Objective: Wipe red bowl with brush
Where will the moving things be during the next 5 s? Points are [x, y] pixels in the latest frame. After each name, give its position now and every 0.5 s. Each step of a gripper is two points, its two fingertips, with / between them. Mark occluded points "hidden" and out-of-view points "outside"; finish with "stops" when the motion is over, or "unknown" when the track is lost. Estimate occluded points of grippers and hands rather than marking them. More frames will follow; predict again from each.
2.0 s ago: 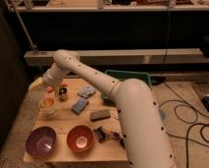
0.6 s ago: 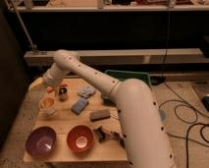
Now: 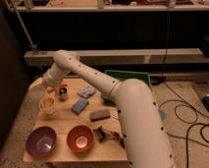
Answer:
robot's right gripper: [53, 95]/[30, 90] [53, 92]/[30, 89] [55, 81]/[30, 81] [56, 82]/[31, 85] [61, 88]/[35, 97] [69, 97]/[43, 109] [86, 109]/[58, 123] [87, 110]/[59, 124] [97, 118]/[73, 135] [112, 124]/[92, 139] [114, 125]/[95, 142]

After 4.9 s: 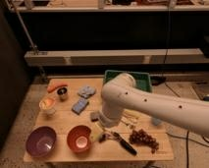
robot's right gripper: [114, 125]/[94, 141] [116, 129]/[100, 149] [115, 131]/[101, 151] [114, 137]/[102, 157] [114, 136]/[102, 157] [113, 138]/[101, 157] [113, 139]/[102, 157] [114, 139]/[103, 157] [114, 137]/[103, 156] [116, 129]/[104, 149] [118, 125]/[107, 145]

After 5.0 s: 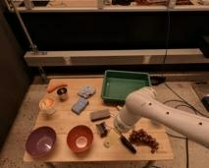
black-handled scrub brush: [116, 137] [116, 137] [116, 137] [116, 137] [116, 137] [116, 137] [116, 137] [116, 137] [116, 137] [117, 136] [117, 132]
robot's right gripper: [118, 125]/[107, 145] [118, 125]/[107, 145] [124, 120]/[112, 142] [123, 118]/[114, 139] [120, 116]/[113, 136] [119, 116]/[112, 136] [118, 120]/[111, 139] [120, 122]/[113, 142] [119, 126]/[114, 141] [117, 132]/[116, 135] [116, 130]/[116, 131]

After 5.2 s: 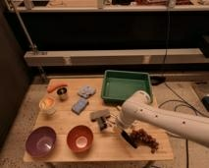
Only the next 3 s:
black-handled scrub brush: [117, 130] [117, 125] [109, 128] [107, 131] [102, 135] [99, 139] [98, 141]
robot's right gripper: [117, 126]/[116, 128] [118, 121]/[117, 122] [109, 124]/[109, 125] [107, 126]/[107, 127] [102, 131]/[101, 132] [98, 134]/[98, 136] [96, 136]/[96, 138]

